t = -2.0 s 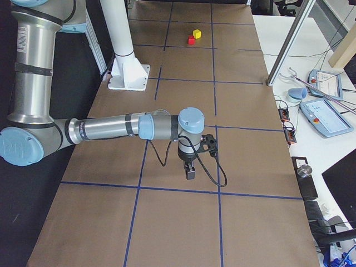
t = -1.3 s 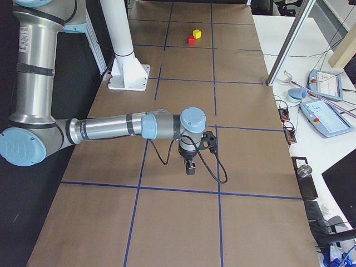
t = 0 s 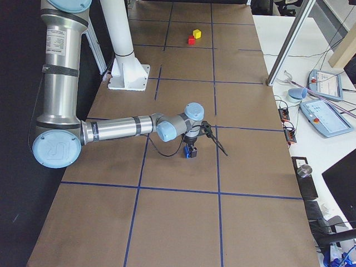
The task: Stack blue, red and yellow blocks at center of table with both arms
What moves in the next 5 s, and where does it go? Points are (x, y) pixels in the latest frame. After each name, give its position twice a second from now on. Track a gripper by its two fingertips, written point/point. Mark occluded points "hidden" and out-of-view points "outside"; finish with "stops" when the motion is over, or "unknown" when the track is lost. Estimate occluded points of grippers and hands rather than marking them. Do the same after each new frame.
blue block: (189, 151) (189, 150) (190, 149) (191, 135) (191, 97) (193, 78) stops
robot's left gripper: outside outside outside outside outside outside outside outside outside/(198, 1) (198, 9)/(198, 13) (191, 24)/(193, 28)
robot's right gripper: (184, 142)/(190, 156) (186, 143)/(192, 157) (188, 148)/(192, 157) (192, 132)/(196, 139) (193, 91)/(194, 98) (193, 75)/(192, 80) (193, 74)/(192, 79) (192, 75)/(191, 81) (192, 72)/(192, 80) (194, 69)/(194, 79) (193, 74)/(193, 85)

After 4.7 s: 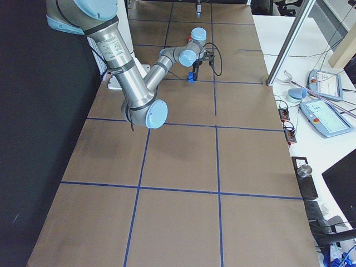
robot's left gripper: (196, 14)/(197, 18) (189, 28)/(191, 33) (185, 36)/(186, 41) (185, 37)/(185, 43) (187, 37)/(187, 43) (188, 39)/(189, 43) (196, 41)/(196, 45) (194, 49)/(194, 53) (189, 62)/(188, 66) (189, 67)/(189, 72) (190, 68)/(189, 73)
robot's right gripper: (195, 69)/(194, 80) (192, 76)/(192, 87) (191, 77)/(191, 88) (191, 77)/(191, 88) (191, 77)/(191, 88) (191, 77)/(191, 88) (191, 79)/(192, 90) (191, 95)/(193, 107) (191, 99)/(194, 112) stops

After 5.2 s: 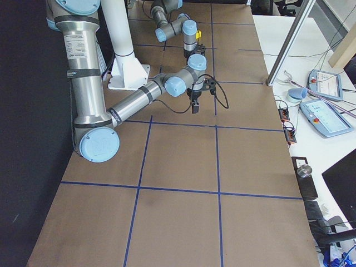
robot's left gripper: (190, 69)/(189, 73) (190, 69)/(189, 74) (190, 68)/(189, 75) (193, 59)/(192, 66) (197, 43)/(196, 49) (198, 28)/(196, 33) (193, 25)/(196, 31) (193, 29)/(199, 33) (194, 30)/(200, 34) (194, 31)/(200, 35) (197, 34)/(201, 36)

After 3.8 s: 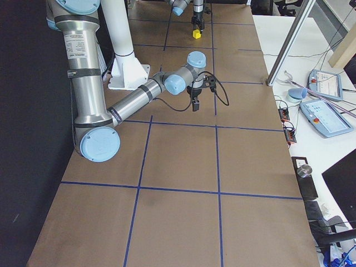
robot's left gripper: (194, 30)/(200, 34) (194, 31)/(200, 35) (196, 33)/(199, 36) (198, 36)/(201, 39) (192, 47)/(194, 50) (192, 57)/(194, 61) (194, 60)/(195, 65) (194, 62)/(195, 67) (194, 62)/(195, 67) (193, 61)/(195, 67) (193, 56)/(195, 62)

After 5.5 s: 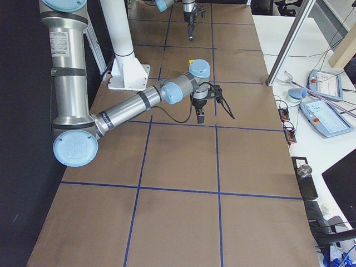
robot's left gripper: (193, 36)/(192, 42) (196, 10)/(192, 14) outside outside outside stops
robot's right gripper: (197, 109)/(200, 123) (189, 133)/(194, 149) (178, 151)/(183, 169) (175, 155)/(180, 174) (175, 159)/(178, 178) (174, 162)/(177, 181) stops

